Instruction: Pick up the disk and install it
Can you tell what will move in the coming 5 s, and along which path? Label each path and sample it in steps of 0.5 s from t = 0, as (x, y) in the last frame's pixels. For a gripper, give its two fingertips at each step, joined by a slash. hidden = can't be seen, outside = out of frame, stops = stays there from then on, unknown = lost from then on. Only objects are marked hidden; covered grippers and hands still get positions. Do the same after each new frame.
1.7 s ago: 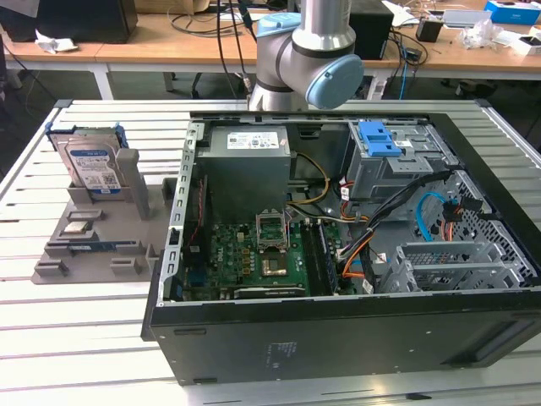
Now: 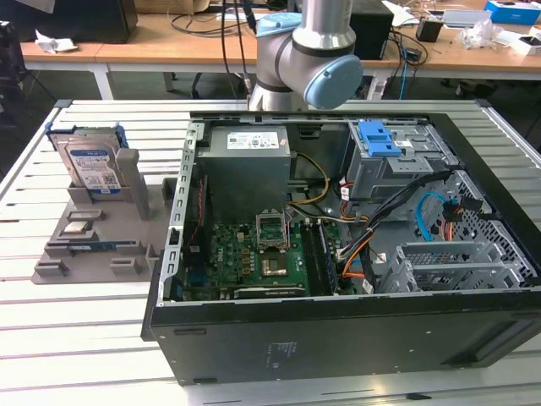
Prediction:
gripper: (24, 114)/(14, 128) (32, 111)/(23, 125) (42, 108)/(32, 122) (58, 110)/(50, 124) (70, 115)/(62, 128) (73, 117)/(67, 129) (74, 122)/(68, 135) (77, 127)/(70, 139) (79, 132)/(73, 145) (81, 137)/(75, 150) (82, 141)/(76, 154)

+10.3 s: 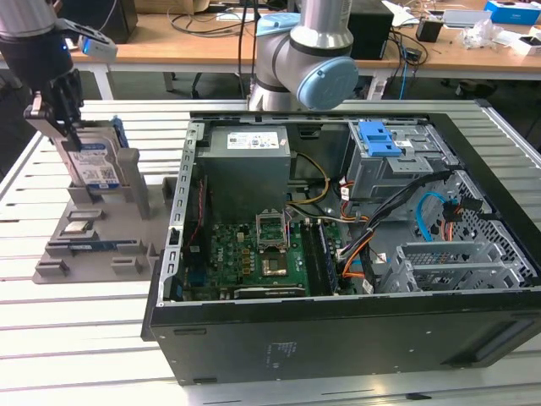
hard disk in blue caddy: (95, 159) (94, 156) (93, 152) (92, 149) (90, 145) (89, 141) (87, 137) (85, 132) (83, 126) (81, 121) (79, 116)
gripper: (80, 141)/(76, 151) (79, 138)/(74, 148) (78, 135)/(73, 145) (77, 131)/(71, 142) (74, 126)/(69, 136) (72, 121)/(67, 132) (70, 118)/(65, 128) (68, 112)/(62, 122) (65, 106)/(60, 116) (63, 101)/(57, 111) (61, 96)/(55, 106)

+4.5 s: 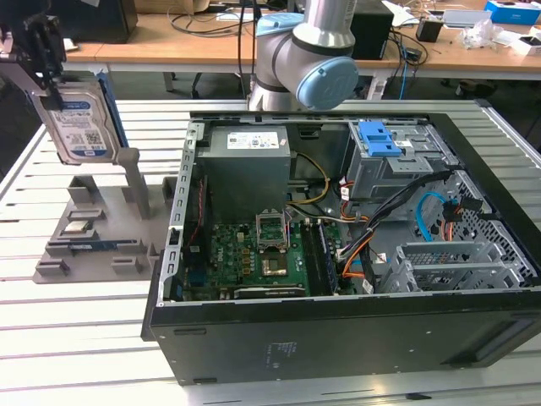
hard disk in blue caddy: (81, 121) (79, 116) (77, 110) (74, 105) (72, 99) (69, 92) (67, 86) (64, 80) (61, 73) (59, 67) (56, 61)
gripper: (63, 101)/(57, 111) (61, 96)/(55, 106) (58, 89)/(51, 99) (54, 82)/(48, 92) (52, 75)/(45, 85) (49, 69)/(42, 79) (47, 64)/(39, 73) (43, 55)/(35, 65) (40, 48)/(32, 58) (37, 41)/(29, 50) (32, 31)/(24, 40)

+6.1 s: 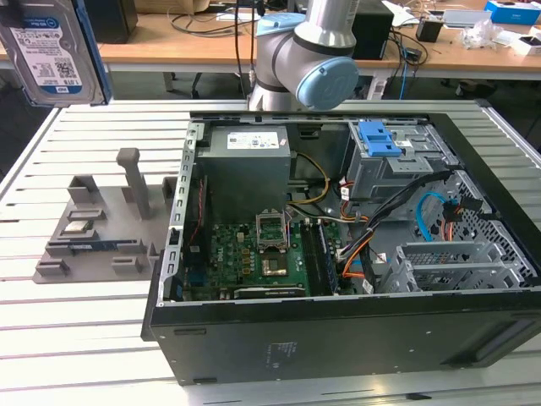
hard disk in blue caddy: (51, 47) (48, 42) (46, 38) (50, 35) (63, 35) (75, 35) (88, 36) (101, 36) (118, 36) (135, 36) (152, 36)
gripper: (27, 20)/(18, 28) (22, 7)/(12, 16) (21, 6)/(12, 14) (26, 6)/(16, 14) (36, 6)/(27, 14) (53, 6)/(45, 14) (66, 6)/(59, 15) (82, 7)/(75, 15) (99, 7)/(93, 15) (116, 7)/(111, 15) (134, 8)/(130, 16)

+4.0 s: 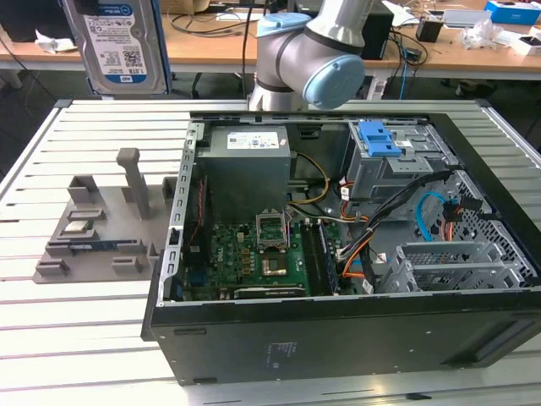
hard disk in blue caddy: (118, 36) (135, 36) (152, 36) (171, 36) (190, 36) (205, 36) (218, 36) (232, 37) (245, 37) (260, 37) (274, 37)
gripper: (99, 7)/(93, 15) (116, 7)/(111, 15) (134, 8)/(130, 16) (151, 8)/(148, 16) (172, 8)/(169, 16) (191, 9)/(189, 16) (204, 9)/(203, 17) (218, 9)/(218, 17) (233, 9)/(233, 17) (248, 10)/(249, 18) (263, 10)/(264, 18)

